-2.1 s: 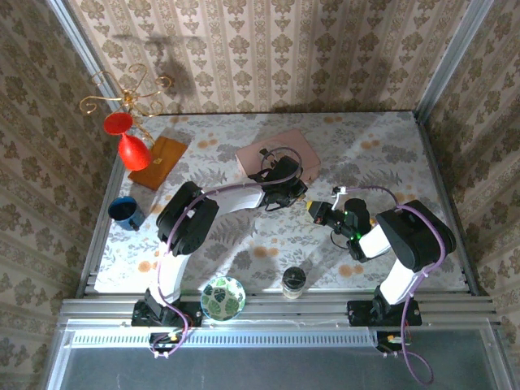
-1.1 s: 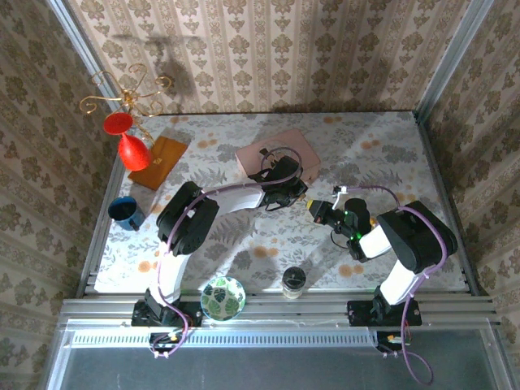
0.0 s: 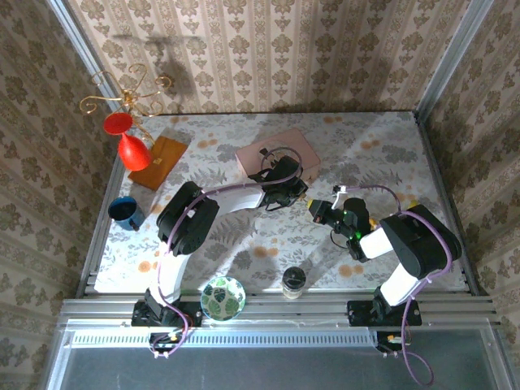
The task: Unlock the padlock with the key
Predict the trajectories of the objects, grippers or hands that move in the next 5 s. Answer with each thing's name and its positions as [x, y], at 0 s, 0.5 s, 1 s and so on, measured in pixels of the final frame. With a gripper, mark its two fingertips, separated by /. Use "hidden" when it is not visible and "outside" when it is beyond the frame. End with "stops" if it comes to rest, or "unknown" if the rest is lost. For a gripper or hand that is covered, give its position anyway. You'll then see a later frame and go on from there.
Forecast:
robot's right gripper: [310, 201]/[310, 201] [310, 200]/[311, 200] [310, 200]/[310, 200] [309, 200]/[309, 200] [307, 202]/[308, 202] [307, 199]/[308, 199] [308, 197]/[308, 197] [309, 193]/[309, 193] [306, 193]/[306, 194] [304, 191]/[304, 191] [303, 190]/[305, 192]

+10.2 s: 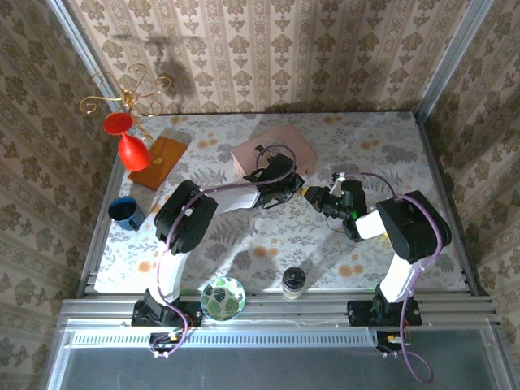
robot's left gripper: [296, 188]/[301, 183] [294, 186]/[299, 182] [293, 185]/[297, 180] [290, 179]/[294, 174] [292, 179]/[296, 174] [297, 183]/[301, 178] [298, 185]/[302, 180] [299, 187]/[303, 183] [299, 187]/[303, 183] [300, 186]/[304, 181] [303, 184]/[306, 180]
robot's right gripper: [303, 192]/[304, 193] [300, 191]/[300, 191] [298, 189]/[298, 189] [295, 183]/[295, 184] [298, 181]/[296, 189] [307, 179]/[306, 188] [324, 179]/[329, 181] [312, 203]/[315, 202] [306, 192]/[308, 192] stops

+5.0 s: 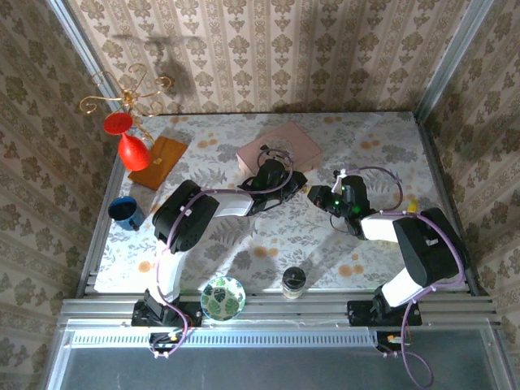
small silver key: [306, 191] [307, 190] [312, 190] [317, 191] [314, 191] [310, 192] [307, 193] hidden hidden hidden hidden
robot's right gripper: [308, 191]/[310, 192] [309, 187]/[312, 189] [309, 191]/[312, 192] [323, 184]/[327, 185] [318, 186]/[324, 184] [312, 193]/[319, 190] [309, 195]/[315, 191] stops

